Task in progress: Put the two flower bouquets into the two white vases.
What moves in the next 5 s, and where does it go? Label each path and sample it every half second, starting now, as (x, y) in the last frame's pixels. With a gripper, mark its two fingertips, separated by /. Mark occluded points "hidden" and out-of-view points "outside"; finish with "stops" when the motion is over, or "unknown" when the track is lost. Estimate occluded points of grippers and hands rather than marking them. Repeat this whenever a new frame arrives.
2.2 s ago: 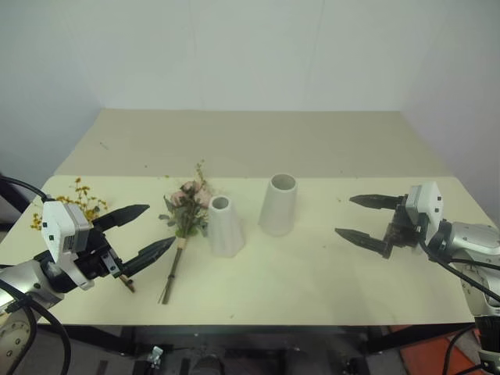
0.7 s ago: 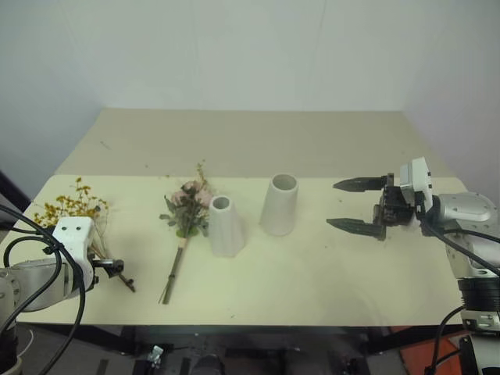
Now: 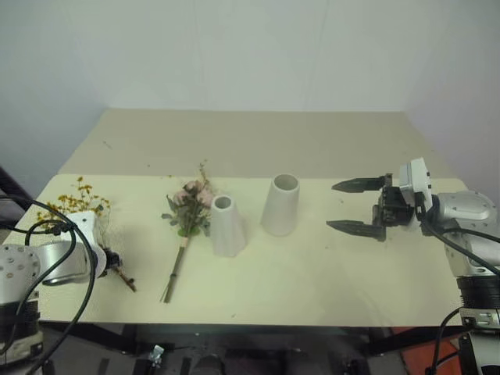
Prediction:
yellow flower bouquet: (85, 228) (117, 168) (175, 73) (248, 56) (294, 60) (324, 71) (328, 87) (331, 85) (335, 83) (325, 114) (295, 143)
left gripper: (94, 248)/(108, 255) (114, 199)/(119, 202) (175, 128)/(179, 131) (239, 111)/(243, 114) (280, 117)/(283, 120) (303, 129)/(306, 132) (301, 147)/(304, 150) (302, 148)/(305, 151) (305, 142)/(308, 146) (298, 145)/(307, 156) (264, 148)/(281, 173)
right gripper: (331, 187)/(326, 223) (331, 193)/(325, 228) (333, 193)/(325, 228) (339, 189)/(327, 222) (355, 183)/(340, 212) (367, 179)/(351, 207) (372, 180)/(355, 208) (372, 180)/(354, 207) (370, 180)/(353, 207) (369, 180)/(352, 207) (366, 180)/(348, 209)

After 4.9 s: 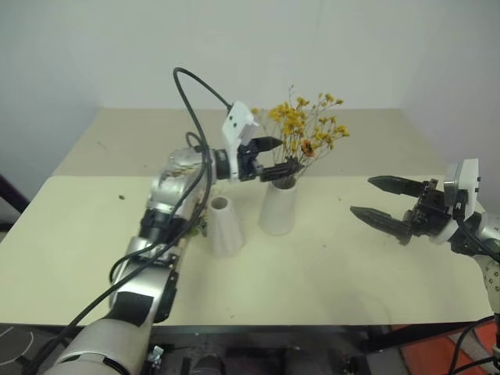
pink rose bouquet: (186, 223) (186, 223) (186, 223) (186, 223) (183, 211) (179, 198) (172, 149) (188, 92) (199, 59) (200, 62) (199, 64)
left gripper: (283, 141)/(304, 166) (236, 174)/(253, 195) (201, 207)/(218, 222) (175, 232)/(191, 245) (173, 222)/(185, 232) (171, 212)/(178, 219) (172, 178)/(176, 182) (202, 133)/(206, 136) (221, 107)/(225, 111) (223, 112)/(226, 116) (222, 115)/(226, 118)
right gripper: (367, 180)/(350, 208) (353, 186)/(341, 217) (336, 192)/(331, 227) (323, 199)/(323, 236) (324, 200)/(323, 237) (325, 200)/(322, 237) (326, 200)/(323, 237) (329, 197)/(326, 233) stops

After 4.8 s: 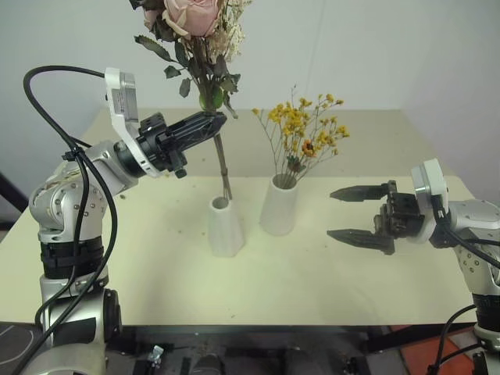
pink rose bouquet: (200, 63) (198, 66) (198, 66) (195, 64) (192, 68) (193, 78) (197, 90) (203, 101) (207, 107) (213, 116) (214, 123)
left gripper: (223, 113)/(227, 117) (221, 117)/(224, 120) (220, 117)/(223, 120) (218, 114)/(222, 118) (215, 118)/(218, 122) (214, 126)/(217, 130) (217, 140)/(220, 144) (218, 152)/(222, 156) (221, 158)/(225, 161) (225, 167)/(229, 171) (213, 173)/(234, 192)

